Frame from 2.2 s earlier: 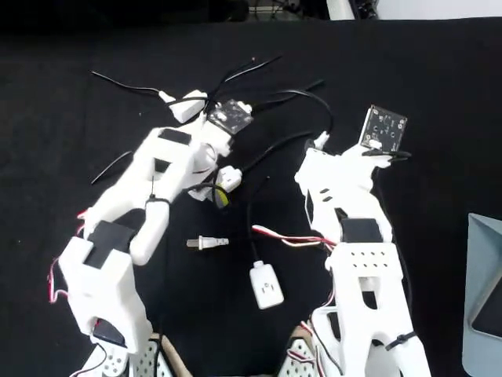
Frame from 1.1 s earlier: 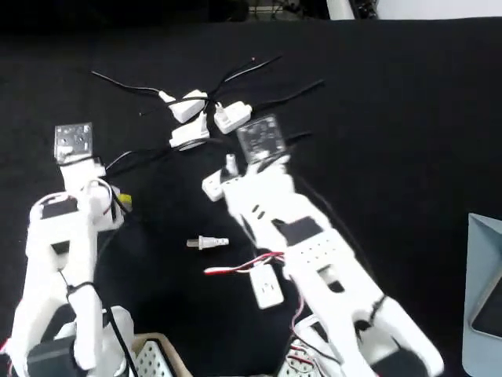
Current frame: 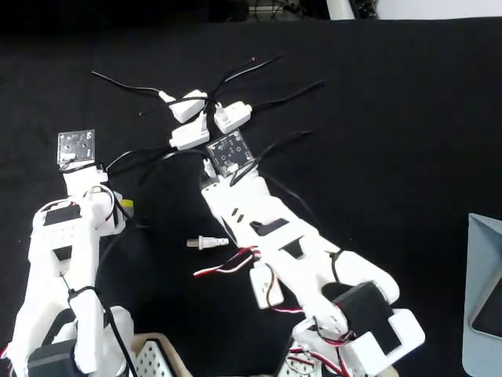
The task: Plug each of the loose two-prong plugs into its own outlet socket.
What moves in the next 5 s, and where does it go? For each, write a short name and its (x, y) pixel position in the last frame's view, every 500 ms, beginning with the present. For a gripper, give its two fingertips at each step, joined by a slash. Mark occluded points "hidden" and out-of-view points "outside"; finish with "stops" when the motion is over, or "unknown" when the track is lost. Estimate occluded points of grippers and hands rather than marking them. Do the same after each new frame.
white two-prong plug with black cord: (211, 172) (211, 173) (208, 178) (208, 181) (208, 182) (214, 183) stops
left gripper: (131, 205)/(97, 195) (131, 205)/(97, 195) (131, 205)/(97, 195) (135, 196)/(101, 187) (168, 173)/(135, 164) (206, 156)/(174, 149) (211, 173)/(180, 164) (198, 172)/(169, 163) (197, 168)/(166, 161) (195, 165)/(163, 158) (194, 162)/(161, 156)
right gripper: (204, 179)/(219, 171) (204, 180)/(219, 172) (202, 185)/(216, 177) (201, 188)/(215, 180) (202, 189)/(216, 180) (208, 189)/(222, 181) stops

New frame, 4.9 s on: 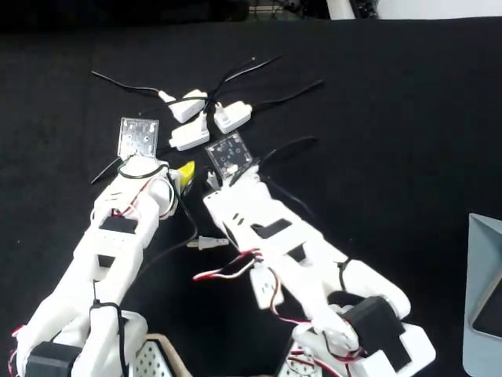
left gripper: (194, 162)/(161, 156) (194, 162)/(161, 156) (194, 162)/(161, 156) (192, 161)/(159, 155) (188, 160)/(155, 155) (185, 159)/(151, 154) (182, 159)/(148, 154) (182, 159)/(148, 154) (182, 159)/(148, 154) (176, 158)/(142, 153) (160, 153)/(125, 152)
right gripper: (208, 188)/(222, 179) (210, 189)/(224, 181) (213, 192)/(226, 183) (216, 194)/(229, 185) (217, 194)/(231, 186) (217, 194)/(231, 186) (217, 192)/(231, 185) (217, 188)/(231, 181) (216, 186)/(231, 179) (213, 184)/(228, 176) (210, 162)/(225, 155)

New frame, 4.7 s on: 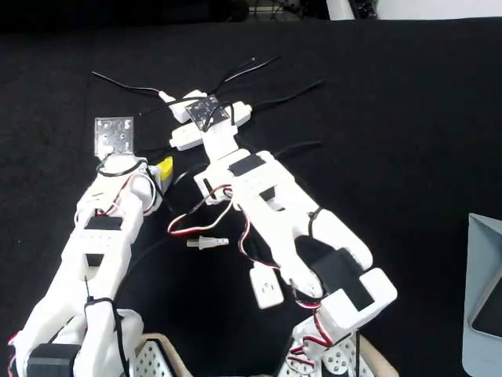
left gripper: (172, 157)/(138, 153) (151, 150)/(117, 151) (148, 151)/(114, 151) (149, 170)/(115, 161) (140, 187)/(106, 177) (136, 196)/(102, 186) stops
right gripper: (212, 182)/(227, 174) (209, 149)/(224, 141) (210, 152)/(225, 145) (225, 161)/(248, 156) (217, 220)/(238, 218) (219, 235)/(240, 233) (223, 240)/(243, 238) (227, 244)/(246, 242) (239, 243)/(259, 242) (258, 240)/(277, 241) (265, 243)/(283, 243)

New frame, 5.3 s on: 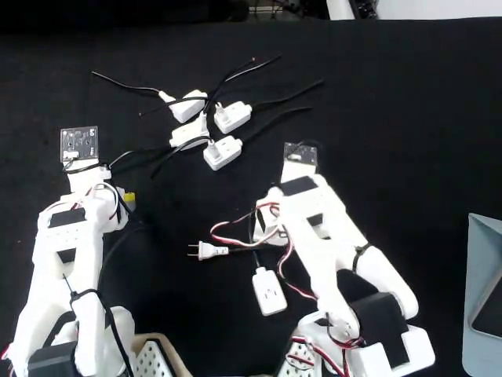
white two-prong plug with black cord: (209, 251) (209, 251) (209, 251) (209, 255) (209, 254) (209, 254) (211, 255) (237, 261) (267, 234) (279, 213) (276, 214)
right gripper: (266, 242)/(284, 242) (267, 246)/(284, 246) (271, 247)/(282, 247) (270, 232)/(278, 234) (268, 221)/(276, 223) (268, 222)/(276, 224) (270, 219)/(277, 221) (279, 203)/(287, 206) (296, 173)/(304, 176) (301, 162)/(309, 164) (287, 178)/(295, 179)

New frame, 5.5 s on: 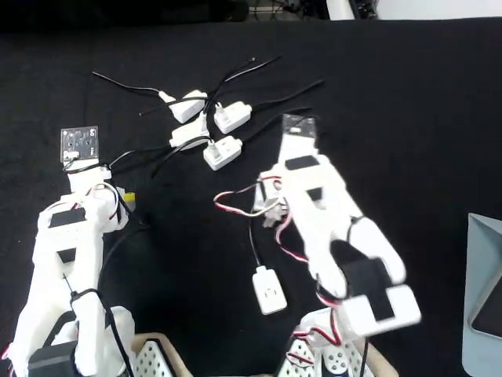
white two-prong plug with black cord: (272, 215) (268, 217) (293, 212) (307, 217) stops
right gripper: (274, 193)/(282, 194) (269, 190)/(276, 190) (290, 186)/(298, 186) (300, 190)/(308, 190) (303, 195)/(316, 195) (300, 199)/(316, 199) (297, 203)/(316, 203) (298, 207)/(317, 207) (300, 211)/(319, 211) (300, 212)/(318, 212) (300, 214)/(315, 214)

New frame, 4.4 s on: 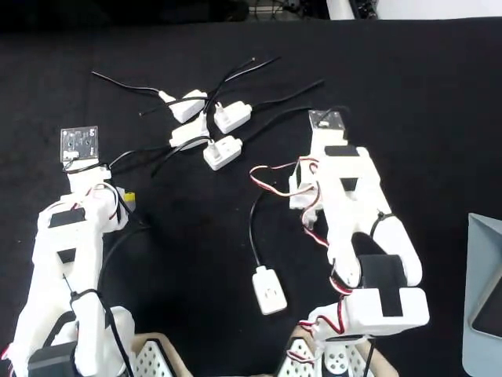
white two-prong plug with black cord: (310, 218) (307, 218) (307, 220) (307, 221) (307, 221) (307, 215) (279, 197) (237, 178) (217, 185) (213, 191) (205, 198)
left gripper: (133, 197)/(100, 188) (134, 199)/(100, 189) (134, 198)/(100, 188) (134, 198)/(100, 188) (134, 198)/(100, 188) (134, 198)/(100, 188) (144, 181)/(109, 173) (165, 155)/(128, 148) (196, 142)/(157, 135) (209, 159)/(167, 151) (198, 164)/(156, 159)
right gripper: (300, 212)/(318, 212) (300, 214)/(315, 214) (300, 216)/(315, 216) (300, 218)/(315, 218) (300, 219)/(315, 219) (300, 213)/(315, 213) (272, 199)/(287, 197) (230, 186)/(245, 180) (210, 193)/(226, 187) (207, 198)/(222, 192) (198, 206)/(214, 199)

